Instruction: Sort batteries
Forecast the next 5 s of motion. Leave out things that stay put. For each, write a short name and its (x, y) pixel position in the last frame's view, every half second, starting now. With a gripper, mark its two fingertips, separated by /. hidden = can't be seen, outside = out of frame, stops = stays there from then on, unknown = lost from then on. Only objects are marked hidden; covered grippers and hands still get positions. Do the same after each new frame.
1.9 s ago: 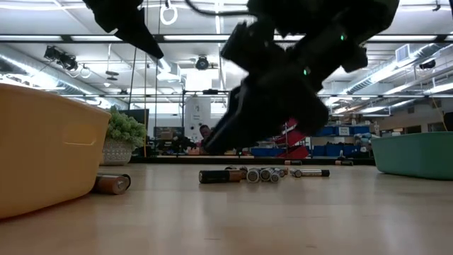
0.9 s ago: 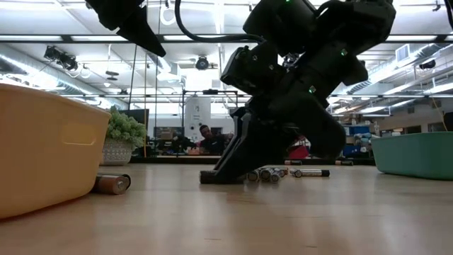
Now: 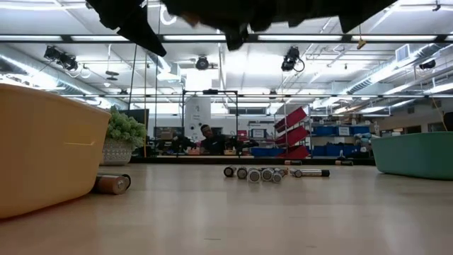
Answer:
black and copper battery: (181, 11) hidden (96, 4) hidden hidden hidden hidden hidden hidden hidden hidden
robot's left gripper: (163, 54)/(164, 54) (167, 49)/(169, 50) (172, 17)/(173, 13) (164, 21)/(165, 17) (154, 22)/(154, 17) (152, 24)/(154, 20) (173, 26)/(176, 22) (174, 28)/(177, 24) (184, 17)/(188, 13) (165, 54)/(168, 55) (166, 55)/(170, 56)
robot's right gripper: outside outside outside (31, 56)/(45, 67) (101, 38)/(105, 43) (235, 29)/(232, 32) (255, 31)/(252, 35) (249, 39)/(247, 43) (245, 68)/(246, 69) (244, 94)/(245, 95) (273, 115)/(275, 115)

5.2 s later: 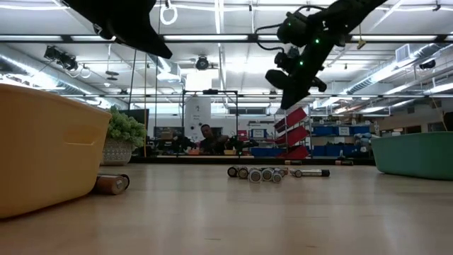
robot's left gripper: (166, 55)/(170, 56) (168, 58)/(171, 60) (170, 66)/(172, 68) (170, 66)/(172, 68) (170, 71)/(172, 74) (170, 71)/(172, 74) (170, 71)/(172, 74) (170, 71)/(172, 74) (170, 70)/(172, 73) (171, 73)/(173, 76) (171, 74)/(173, 77)
robot's right gripper: (283, 108)/(284, 109) (291, 133)/(291, 133) (290, 153)/(290, 153) (291, 154)/(291, 154) (295, 160)/(295, 160) (292, 161)/(292, 161) (288, 154)/(288, 154) (284, 156)/(285, 155) (287, 157)/(287, 155) (290, 159)/(289, 157) (293, 166)/(292, 163)

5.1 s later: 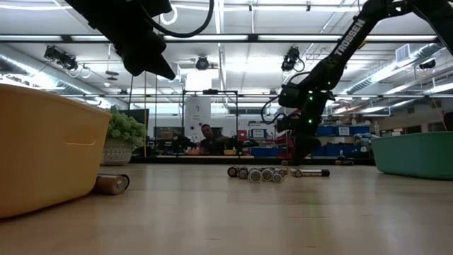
black and copper battery: (290, 162) (291, 162) (291, 162) (275, 146) (248, 119) (227, 98) (220, 91) (218, 89) (217, 88) (203, 80) (184, 71)
robot's left gripper: (171, 74)/(173, 77) (172, 73)/(174, 76) (173, 73)/(175, 76) (181, 76)/(183, 77) (212, 73)/(213, 73) (204, 97)/(206, 96) (211, 83)/(213, 82) (213, 80)/(215, 79) (212, 81)/(214, 80) (212, 81)/(213, 80) (180, 59)/(180, 58)
robot's right gripper: (292, 165)/(291, 163) (292, 168)/(291, 167) (294, 170)/(294, 170) (281, 147)/(280, 147) (243, 112)/(243, 112) (222, 90)/(221, 91) (220, 90)/(219, 91) (219, 90)/(219, 90) (218, 88)/(217, 89) (218, 88)/(217, 89) (243, 94)/(240, 96)

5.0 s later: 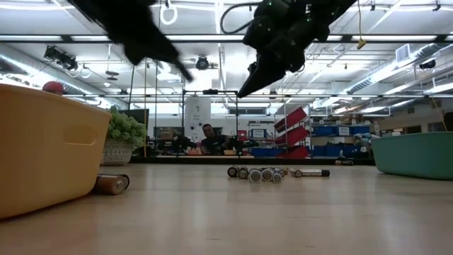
black and copper battery: (184, 71) (24, 19) (4, 27) hidden hidden hidden hidden hidden hidden hidden hidden
robot's left gripper: (180, 59)/(180, 58) outside outside (67, 59)/(55, 47) (162, 62)/(161, 66) (181, 113)/(180, 115) (192, 114)/(191, 116) (195, 118)/(195, 120) stops
robot's right gripper: (243, 94)/(240, 96) (239, 89)/(237, 91) (241, 96)/(240, 97) (261, 114)/(262, 113) (287, 112)/(291, 111) (305, 118)/(310, 118) (326, 127)/(332, 127) (343, 147)/(348, 147) (336, 144)/(336, 144) (346, 160)/(346, 160) (343, 165)/(343, 165)

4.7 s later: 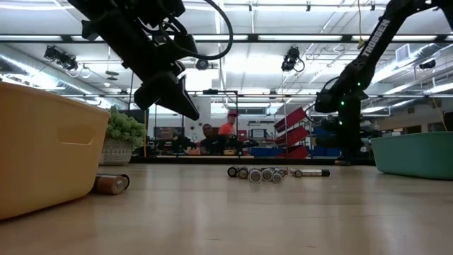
black and copper battery: (343, 163) (340, 163) (333, 163) (325, 163) (321, 163) (321, 163) (322, 163) (317, 155) (313, 147) (277, 110) (257, 90)
robot's left gripper: (198, 116)/(197, 117) (198, 116)/(197, 117) (197, 116)/(197, 118) (197, 116)/(197, 118) (197, 116)/(197, 118) (198, 116)/(197, 117) (198, 116)/(197, 118) (198, 116)/(197, 118) (211, 104)/(211, 105) (226, 84)/(227, 84) (232, 77)/(235, 76)
robot's right gripper: (345, 165)/(345, 165) (341, 165)/(341, 165) (335, 164)/(335, 164) (331, 164)/(331, 164) (323, 155)/(323, 155) (316, 155)/(320, 155) (317, 166)/(325, 166) (321, 171)/(324, 170) (309, 147)/(310, 147) (273, 109)/(273, 109) (249, 87)/(249, 87)

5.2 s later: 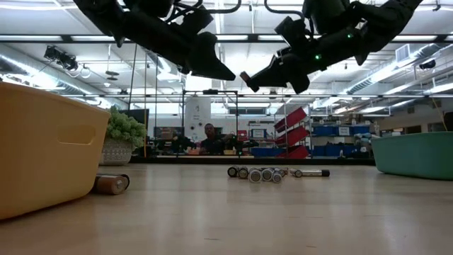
black and copper battery: (249, 81) (249, 79) (248, 78) (249, 78) (249, 79) (249, 79) (249, 80) (246, 72) (230, 31) (94, 36) (30, 45)
robot's left gripper: (229, 78)/(233, 78) (242, 79)/(247, 78) (243, 73)/(248, 72) (242, 74)/(243, 74) (243, 75)/(244, 75) (245, 68)/(250, 67) (246, 74)/(249, 74) (247, 75)/(248, 75) (232, 38)/(232, 38) (116, 0)/outside (9, 44)/(5, 40)
robot's right gripper: (247, 82)/(247, 82) (247, 79)/(247, 79) (247, 79)/(247, 79) (247, 79)/(247, 79) (247, 81)/(247, 80) (247, 81)/(247, 80) (247, 81)/(247, 80) (247, 81)/(247, 80) (261, 67)/(262, 66) (272, 56)/(272, 57) (275, 52)/(273, 55)

